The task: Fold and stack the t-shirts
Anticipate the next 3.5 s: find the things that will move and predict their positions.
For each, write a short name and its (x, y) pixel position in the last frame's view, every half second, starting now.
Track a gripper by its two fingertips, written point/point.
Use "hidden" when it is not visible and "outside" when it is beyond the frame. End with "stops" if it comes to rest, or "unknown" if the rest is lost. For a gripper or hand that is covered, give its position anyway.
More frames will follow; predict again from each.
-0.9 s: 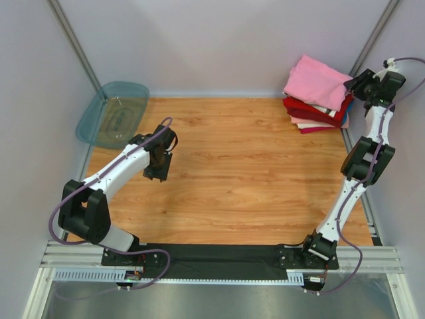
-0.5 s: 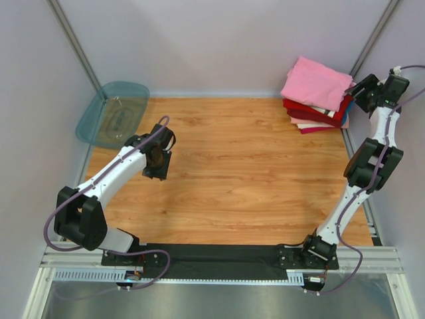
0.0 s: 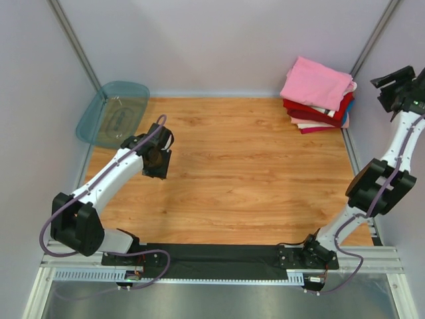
robot's left gripper: (155, 177)/(163, 178) (153, 172)/(161, 173) (133, 160)/(144, 161) (126, 166)/(139, 166) (138, 165)/(149, 166) (132, 158)/(153, 160) stops
robot's right gripper: (377, 81)/(383, 97) (303, 66)/(314, 77) (216, 158)/(232, 157) (222, 174)/(240, 169) (232, 174)/(251, 169) (255, 163)/(279, 161) (306, 164)/(328, 175) (290, 159)/(312, 162)

